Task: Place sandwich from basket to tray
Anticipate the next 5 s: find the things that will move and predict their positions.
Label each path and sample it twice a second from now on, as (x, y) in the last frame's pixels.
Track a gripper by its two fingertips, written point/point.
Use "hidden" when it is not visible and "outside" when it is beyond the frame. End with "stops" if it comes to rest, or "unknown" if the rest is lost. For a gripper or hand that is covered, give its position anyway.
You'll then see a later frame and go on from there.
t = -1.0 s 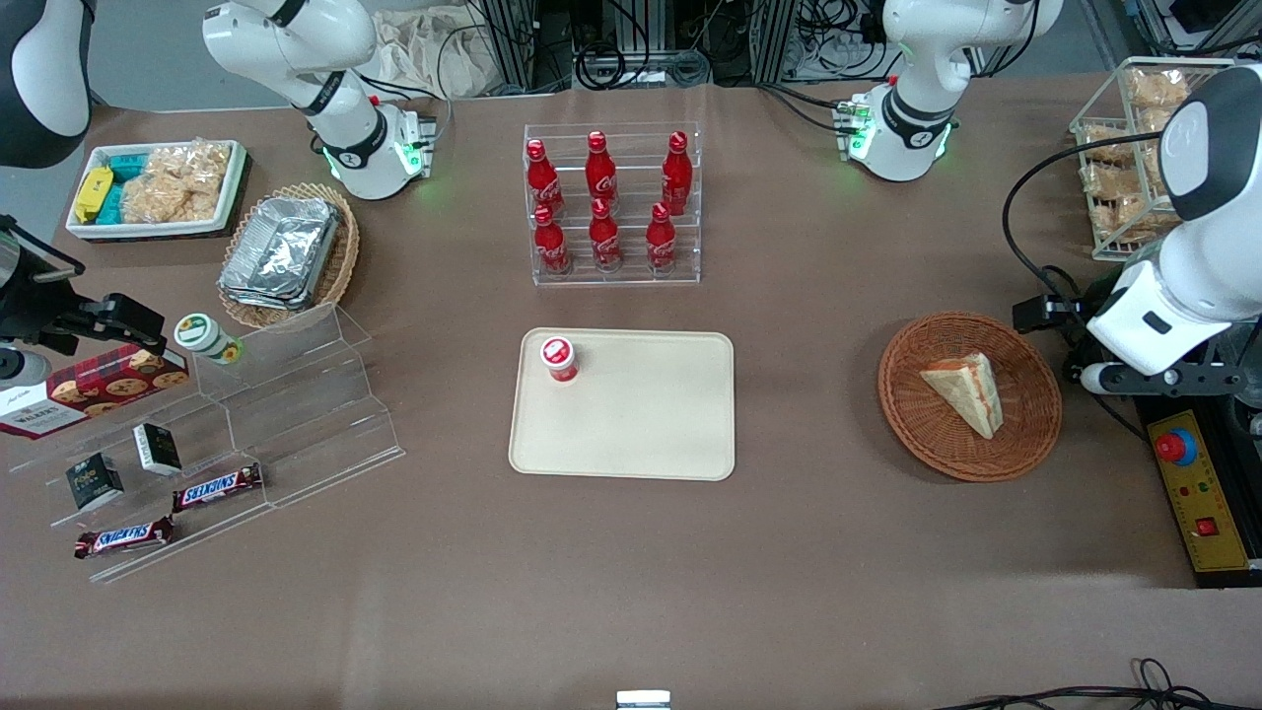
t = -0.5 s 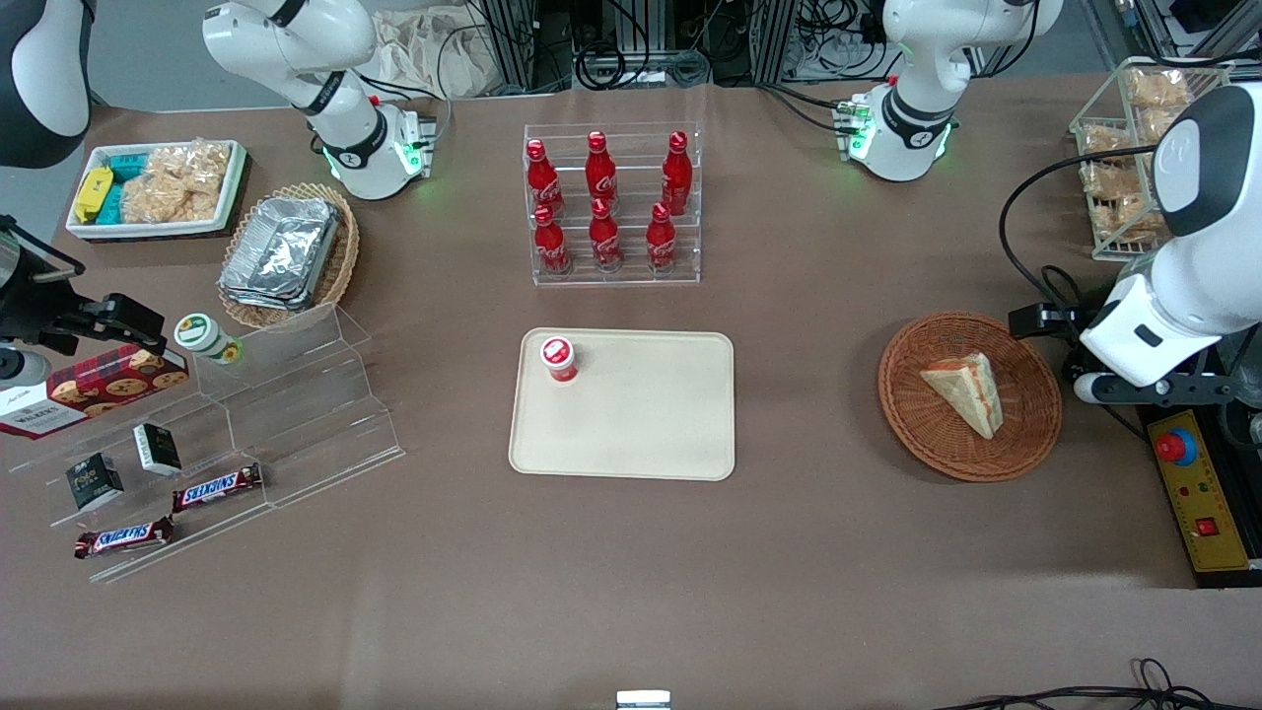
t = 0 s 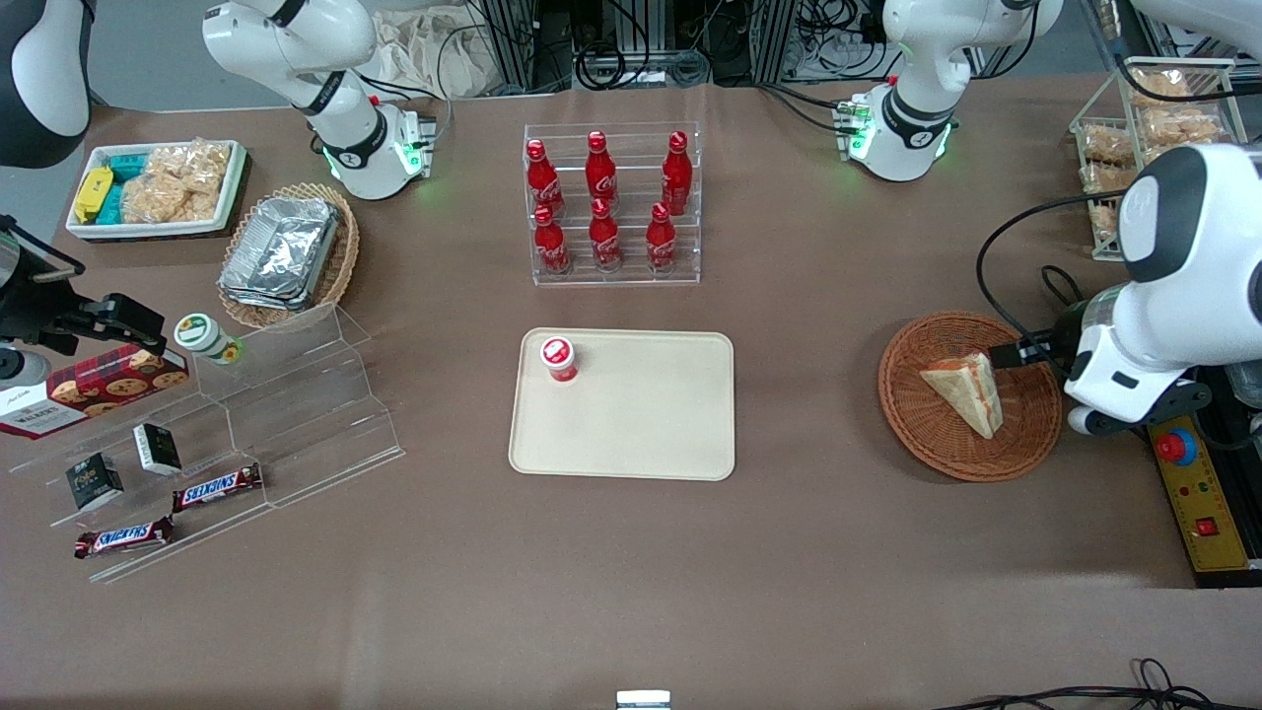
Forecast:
triangular wrapped sandwich: (966, 391) (966, 391) (966, 391) (966, 391) (966, 391) (969, 393) (945, 387) (919, 379) hidden hidden hidden
gripper: (999, 362)/(1064, 340) (962, 412)/(1005, 375) (953, 406)/(986, 369) (968, 418)/(1002, 379) (966, 406)/(1003, 368) (961, 403)/(985, 377) (967, 387)/(984, 374) (830, 362)/(843, 358) (689, 381)/(701, 381) (692, 412)/(706, 412) (690, 414)/(741, 413)

